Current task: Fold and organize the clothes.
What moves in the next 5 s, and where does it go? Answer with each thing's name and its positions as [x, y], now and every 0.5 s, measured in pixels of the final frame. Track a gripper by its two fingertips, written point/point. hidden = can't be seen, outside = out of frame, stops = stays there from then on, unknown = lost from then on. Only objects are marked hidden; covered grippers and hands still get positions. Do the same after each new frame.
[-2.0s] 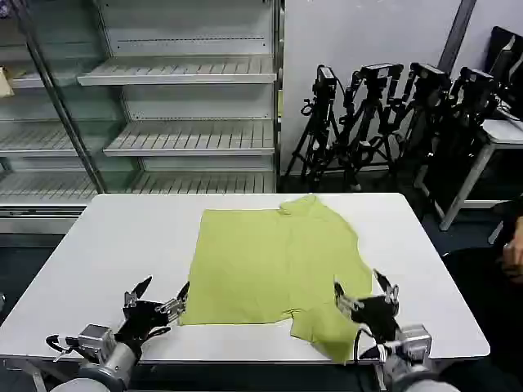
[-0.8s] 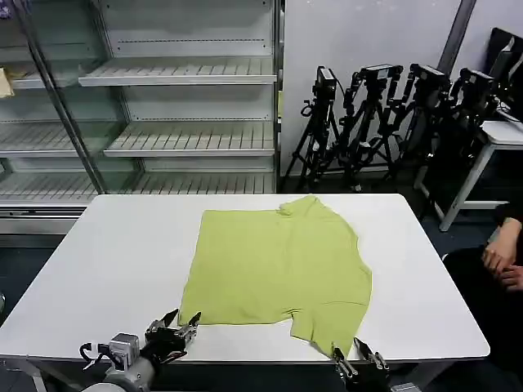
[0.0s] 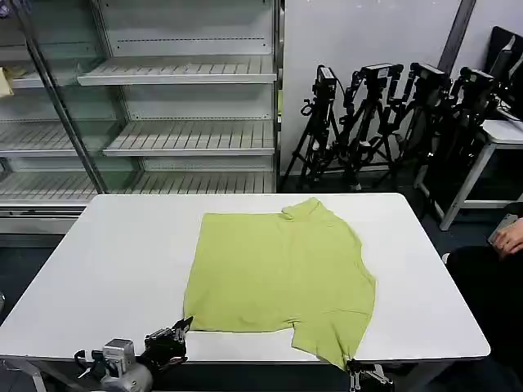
lime green T-shirt: [283, 275] [280, 267] [278, 260] [276, 255] [276, 254] [276, 254] [276, 254] [276, 254] [276, 258] [275, 264] [274, 271]
robot's left gripper: [190, 318]/[191, 318] [181, 310]/[182, 310] [182, 290]/[182, 290] [185, 273]/[185, 273] [193, 266]/[194, 266] [184, 263]/[211, 262] [179, 268]/[205, 267] [185, 276]/[205, 275] [196, 279]/[197, 279] [196, 284]/[197, 284] [187, 299]/[188, 299]
robot's right gripper: [345, 349]/[345, 349] [357, 311]/[357, 311] [356, 273]/[356, 273] [348, 251]/[348, 251] [340, 239]/[340, 239] [326, 245]/[352, 239] [332, 256]/[359, 249] [341, 274]/[369, 269] [353, 279]/[353, 279] [354, 282]/[354, 282] [355, 301]/[355, 301]

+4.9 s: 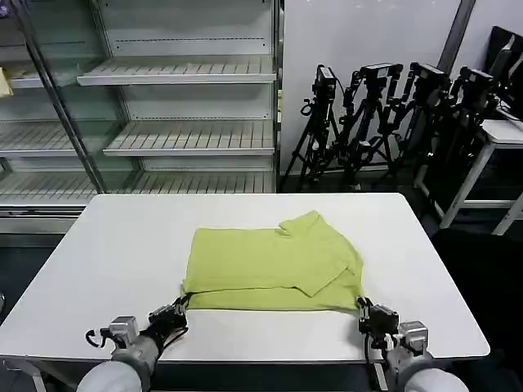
lime green T-shirt: [275, 268] [274, 283] [274, 297] [274, 297] [274, 297] [274, 297] [274, 297] [274, 297] [274, 297] [274, 296] [275, 301]
robot's left gripper: [189, 296]/[190, 295] [180, 318]/[181, 318] [162, 327]/[192, 327] [152, 299]/[182, 298] [162, 264]/[190, 263] [174, 251]/[200, 250] [189, 249]/[190, 249] [196, 253]/[198, 253] [195, 249]/[196, 249] [189, 242]/[190, 242] [187, 248]/[188, 248]
robot's right gripper: [355, 296]/[355, 296] [360, 322]/[360, 322] [347, 318]/[379, 308] [344, 273]/[375, 266] [323, 235]/[350, 230] [303, 228]/[327, 224] [313, 232]/[313, 232] [313, 237]/[313, 237] [312, 228]/[312, 228] [320, 218]/[320, 218] [335, 235]/[335, 235]

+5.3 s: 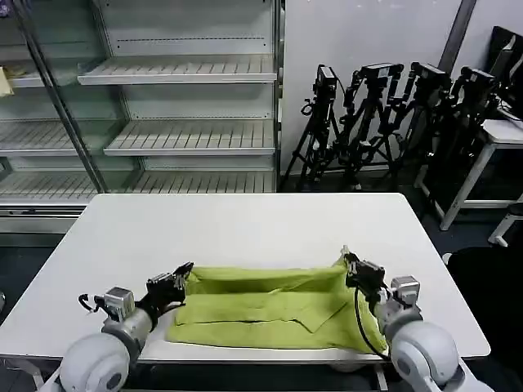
lime green T-shirt: [276, 308] [277, 315] [277, 315] [277, 315] [274, 315] [265, 314] [256, 312] [217, 307] [203, 305] [219, 304] [231, 304]
robot's left gripper: [191, 263]/[192, 263] [192, 290]/[192, 290] [178, 292]/[207, 299] [176, 291]/[205, 293] [197, 303]/[199, 303] [202, 309]/[203, 309] [187, 306]/[188, 306] [131, 294]/[132, 294] [117, 273]/[118, 272] [186, 272]/[187, 271] [238, 286]/[238, 285]
robot's right gripper: [343, 251]/[343, 251] [353, 284]/[353, 284] [339, 297]/[368, 293] [341, 297]/[371, 294] [346, 298]/[377, 294] [348, 296]/[380, 293] [351, 293]/[383, 290] [350, 290]/[382, 288] [352, 291]/[384, 289] [356, 295]/[388, 292] [359, 298]/[391, 296]

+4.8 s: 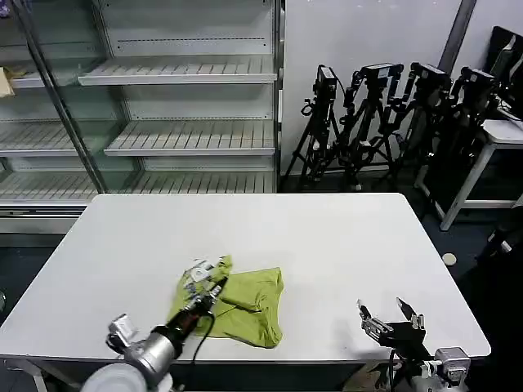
lime green T-shirt: [228, 303] [235, 305] [239, 306] [241, 306] [242, 306] [242, 306] [246, 307] [248, 307] [231, 305] [131, 278] [99, 266]
robot's left gripper: [220, 279]/[221, 279] [256, 289]/[257, 289] [259, 294]/[280, 286] [237, 289]/[257, 281] [190, 295]/[214, 289] [190, 303]/[211, 295] [210, 293]/[211, 292] [213, 292]/[214, 292] [202, 285]/[202, 285] [114, 257]/[115, 257] [92, 239]/[94, 239]

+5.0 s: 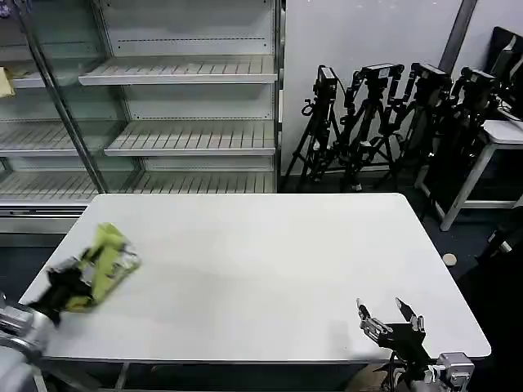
lime green T-shirt: [99, 266] [153, 272] [208, 278] [208, 278] [208, 278] [208, 278] [208, 278] [208, 278] [208, 278] [212, 280] [216, 283]
robot's left gripper: [92, 239]/[94, 239] [192, 276]/[193, 277] [234, 265]/[260, 275] [246, 263]/[271, 268] [165, 254]/[194, 255] [113, 256]/[148, 256] [104, 258]/[140, 258] [107, 258]/[144, 258] [109, 259]/[146, 260] [115, 260]/[151, 260] [120, 261]/[155, 262]
robot's right gripper: [357, 295]/[390, 294] [362, 301]/[395, 301] [362, 300]/[395, 300] [359, 292]/[393, 291] [348, 276]/[383, 272] [341, 271]/[376, 266] [296, 273]/[327, 267] [236, 285]/[265, 281] [231, 290]/[231, 290] [243, 289]/[243, 289] [240, 291]/[267, 287]

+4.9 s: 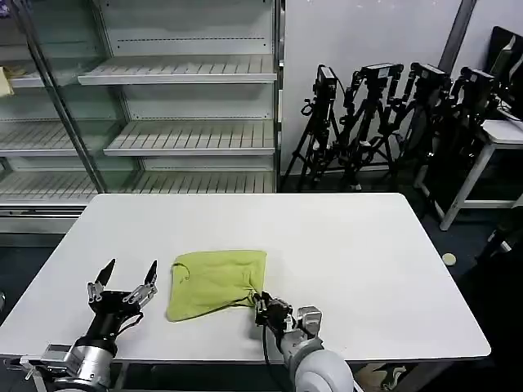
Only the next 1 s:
robot's right gripper: [238, 291]/[266, 289] [254, 277]/[282, 270] [290, 257]/[323, 251]

